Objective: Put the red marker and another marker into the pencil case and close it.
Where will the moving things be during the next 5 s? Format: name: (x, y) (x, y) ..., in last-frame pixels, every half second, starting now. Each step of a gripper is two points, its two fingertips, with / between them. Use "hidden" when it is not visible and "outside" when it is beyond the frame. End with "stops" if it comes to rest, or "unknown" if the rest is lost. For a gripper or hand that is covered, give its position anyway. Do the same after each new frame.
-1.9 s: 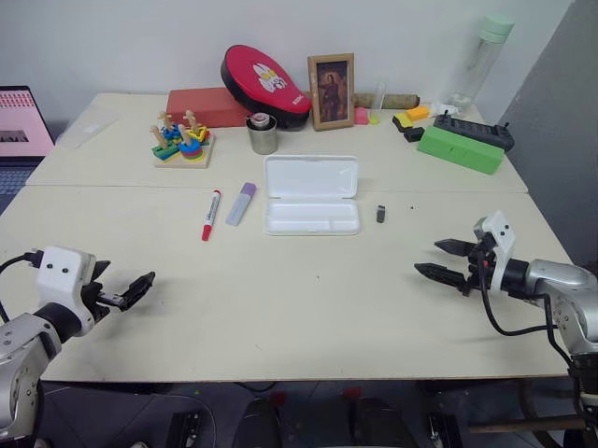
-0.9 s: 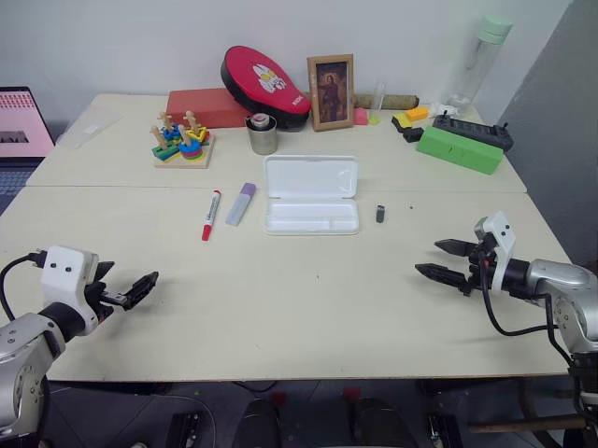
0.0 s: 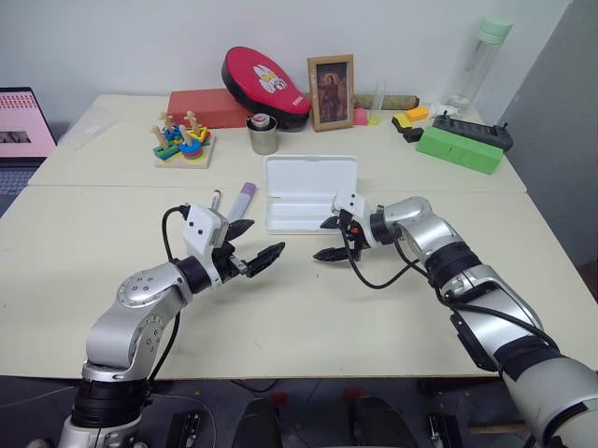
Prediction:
white plastic pencil case: (311, 195) (311, 195) (310, 196) (313, 196) (301, 226) (289, 252) (294, 253) stops
left gripper: (254, 221)/(285, 244) (258, 216)/(290, 238) (261, 214)/(293, 235) (262, 214)/(293, 234) (231, 242)/(263, 262) (214, 263)/(246, 286) (215, 259)/(246, 283) (203, 238)/(239, 256) (167, 228)/(206, 231) (177, 230)/(215, 230) (196, 230)/(212, 230)
right gripper: (320, 226)/(313, 257) (330, 222)/(324, 252) (332, 226)/(328, 247) (331, 231)/(328, 242) (327, 260)/(326, 268) (322, 286)/(322, 295) (321, 288)/(321, 299) (309, 269)/(312, 301) (312, 176)/(301, 214) (299, 151)/(286, 194) (293, 153)/(281, 198)

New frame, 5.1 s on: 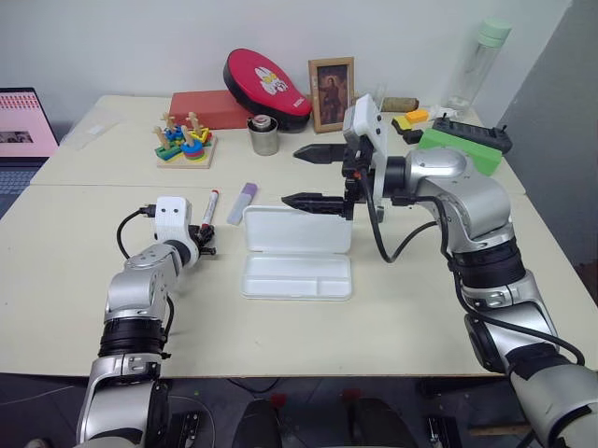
red and white marker: (209, 215) (202, 166) (285, 217) (292, 258) (298, 269) stops
purple highlighter: (240, 204) (240, 204) (240, 204) (240, 204) (240, 204) hidden (240, 204) (240, 204) (241, 204) (243, 203) (260, 243)
left gripper: (200, 230)/(210, 230) (191, 187)/(202, 187) (262, 222)/(267, 230) (272, 253)/(274, 262) (281, 257)/(282, 277) (279, 174)/(305, 203) (245, 170)/(273, 186) (232, 196)/(254, 207) (227, 212)/(242, 218) (229, 212)/(241, 218) (246, 242)/(253, 256)
right gripper: (292, 154)/(281, 199) (310, 154)/(300, 199) (352, 173)/(341, 214) (367, 193)/(353, 232) (367, 196)/(352, 233) (357, 167)/(340, 205) (341, 151)/(321, 190) (325, 154)/(306, 192) (318, 155)/(298, 192) (323, 154)/(302, 189) (339, 163)/(322, 203)

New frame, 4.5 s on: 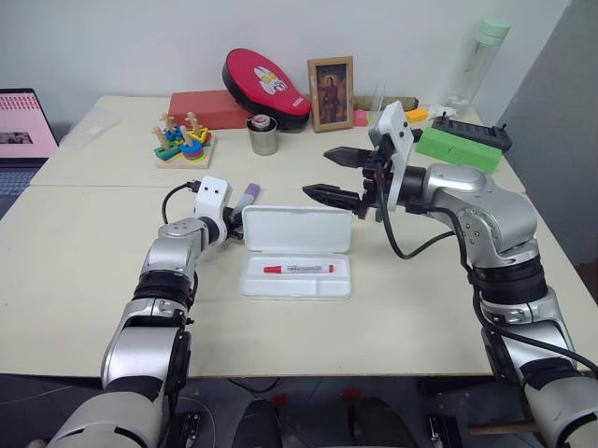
purple highlighter: (243, 203) (260, 243) (278, 283) (275, 281) (278, 282) (281, 283) stops
small dark gray eraser: (379, 214) (379, 214) (379, 214) (379, 214) (379, 214) (379, 214) (379, 214) (379, 214) (379, 214) (372, 223) (352, 245)
left gripper: (229, 212)/(241, 218) (246, 242)/(253, 256) (263, 272)/(265, 293) (262, 269)/(265, 290) (264, 269)/(268, 289) (270, 268)/(272, 290) (288, 245)/(292, 286) (297, 220)/(312, 256) (307, 195)/(331, 227) (302, 197)/(327, 229) (282, 226)/(298, 264)
right gripper: (323, 154)/(302, 189) (339, 163)/(322, 203) (354, 173)/(342, 217) (354, 180)/(340, 223) (353, 185)/(339, 227) (353, 186)/(339, 228) (359, 183)/(341, 220) (372, 195)/(353, 218) (385, 206)/(366, 216) (376, 219)/(367, 223) (354, 241)/(349, 248)

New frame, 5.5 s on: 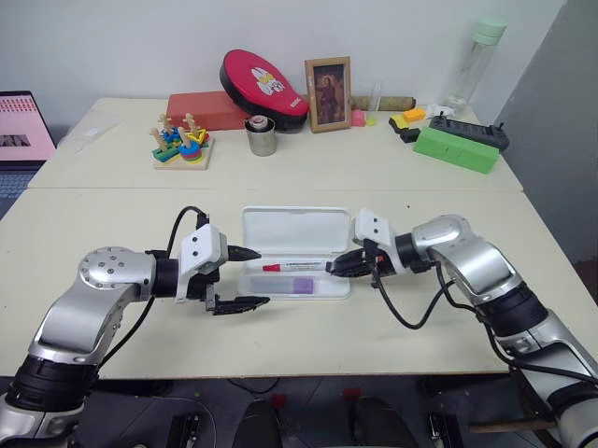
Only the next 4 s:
white plastic pencil case: (295, 253) (295, 253) (295, 253) (295, 253) (295, 255) (292, 266) (290, 277) stops
small dark gray eraser: (333, 267) (329, 277) (335, 287) (335, 287) (335, 287) hidden hidden hidden hidden
left gripper: (262, 256)/(270, 300) (263, 253)/(273, 296) (267, 252)/(277, 296) (251, 215)/(275, 246) (224, 194)/(256, 213) (233, 215)/(259, 240) (241, 236)/(262, 268) (218, 218)/(246, 240) (198, 209)/(232, 224)
right gripper: (332, 262)/(330, 273) (327, 272)/(325, 282) (328, 260)/(325, 297) (314, 185)/(307, 219) (320, 181)/(314, 188) (316, 225)/(312, 232) (312, 270)/(310, 275) (320, 244)/(319, 248) (336, 212)/(335, 216)

